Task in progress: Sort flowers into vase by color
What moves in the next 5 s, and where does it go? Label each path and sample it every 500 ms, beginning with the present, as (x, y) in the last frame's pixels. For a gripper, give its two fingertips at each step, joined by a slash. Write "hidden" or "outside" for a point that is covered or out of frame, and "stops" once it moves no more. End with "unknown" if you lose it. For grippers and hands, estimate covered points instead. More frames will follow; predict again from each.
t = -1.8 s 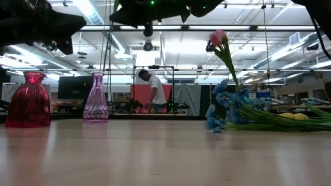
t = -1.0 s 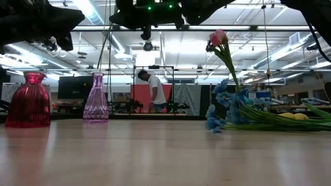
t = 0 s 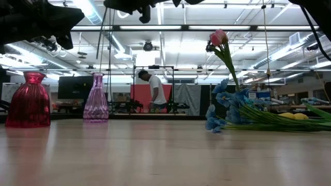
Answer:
purple glass vase: (96, 101) (96, 101) (96, 101) (97, 101) (98, 101) (105, 101) (114, 101) (116, 101) stops
yellow tulip: (106, 7) (103, 10) (102, 17) (105, 29) (108, 40) (111, 49) (113, 58) (115, 59) (118, 60) stops
robot's right gripper: (107, 2)/(107, 2) outside (101, 13)/(102, 14) (104, 27)/(105, 27) (105, 41)/(106, 41) (111, 64)/(111, 64) (112, 68)/(113, 69) (121, 54)/(127, 57) (146, 32)/(152, 35) (242, 49)/(246, 49) (320, 82)/(325, 81)

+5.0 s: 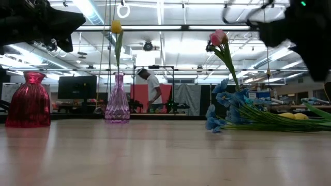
yellow tulip: (313, 121) (313, 121) (311, 121) (308, 120) (264, 72) (205, 29) (162, 6) (140, 5) (128, 12) (129, 19) (127, 30)
robot's left gripper: (85, 19)/(83, 16) (85, 19)/(83, 16) (85, 19)/(83, 16) (85, 19)/(83, 16) (85, 19)/(83, 16) (86, 20)/(83, 17) (82, 20)/(79, 17) (86, 32)/(84, 29) (91, 41)/(91, 39) (91, 37)/(91, 36) (91, 38)/(91, 36)
robot's right gripper: (320, 82)/(325, 81) outside outside outside (287, 79)/(287, 79) (204, 32)/(204, 32) outside outside (130, 7)/(130, 7) (128, 16)/(128, 16) (122, 35)/(122, 35)

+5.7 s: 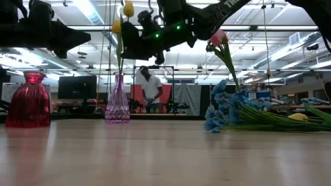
yellow tulip: (124, 45) (124, 59) (126, 62) stops
robot's right gripper: (121, 55)/(123, 56) (119, 63)/(123, 65) (127, 52)/(133, 56) (183, 56)/(189, 61) (305, 81)/(309, 79) outside outside outside (327, 122)/outside outside outside

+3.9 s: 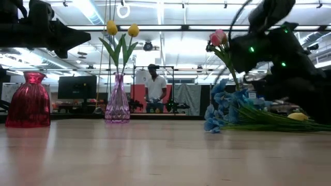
yellow tulip: (322, 119) (319, 120) (316, 122) (312, 121) (313, 121) (296, 110) (261, 84) (225, 60) (194, 45) (190, 43) (185, 39)
robot's right gripper: outside outside outside outside outside outside (325, 101)/(326, 101) (236, 71)/(236, 71) (188, 47)/(188, 47) (187, 47)/(188, 47) (184, 44)/(185, 45)

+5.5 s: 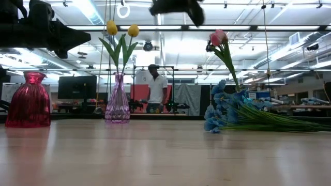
yellow tulip: (154, 12) (131, 13) (134, 24) (125, 28) (117, 40) (121, 52) (125, 57) stops
robot's left gripper: (91, 37)/(91, 36) (91, 38)/(91, 36) (91, 37)/(90, 35) (91, 36)/(90, 34) (91, 37)/(91, 35) (91, 37)/(91, 36) (91, 37)/(91, 36) (72, 7)/(67, 4) (78, 19)/(63, 4) (89, 46)/(82, 35) (54, 69)/(43, 64)
robot's right gripper: (152, 14)/(152, 15) (130, 7)/(130, 7) (132, 21)/(132, 22) (124, 23)/(124, 23) (114, 46)/(115, 47) (117, 65)/(121, 66) (126, 51)/(130, 54) (152, 27)/(157, 30) (191, 40)/(194, 45) (195, 38)/(196, 41) (197, 45)/(198, 47)

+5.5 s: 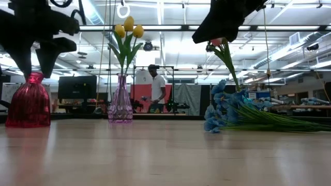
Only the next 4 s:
red glass vase: (29, 103) (29, 103) (53, 103) (85, 102) (95, 102) stops
blue flower sprig: (252, 114) (252, 114) (252, 114) (252, 114) (252, 114) (250, 114) (244, 108) (189, 57) (134, 6)
robot's left gripper: (49, 78)/(31, 77) (46, 84)/(29, 84) (67, 84)/(53, 85) (99, 82)/(86, 81) (110, 82)/(94, 81) (114, 64)/(95, 60) (108, 29)/(95, 18) (96, 49)/(82, 38) (86, 70)/(70, 60)
robot's right gripper: (193, 40)/(194, 42) (194, 41)/(195, 43) (223, 48)/(223, 52) (280, 89)/(280, 91) outside outside (317, 120)/(316, 120) (221, 44)/(221, 45) (135, 1)/(135, 2)

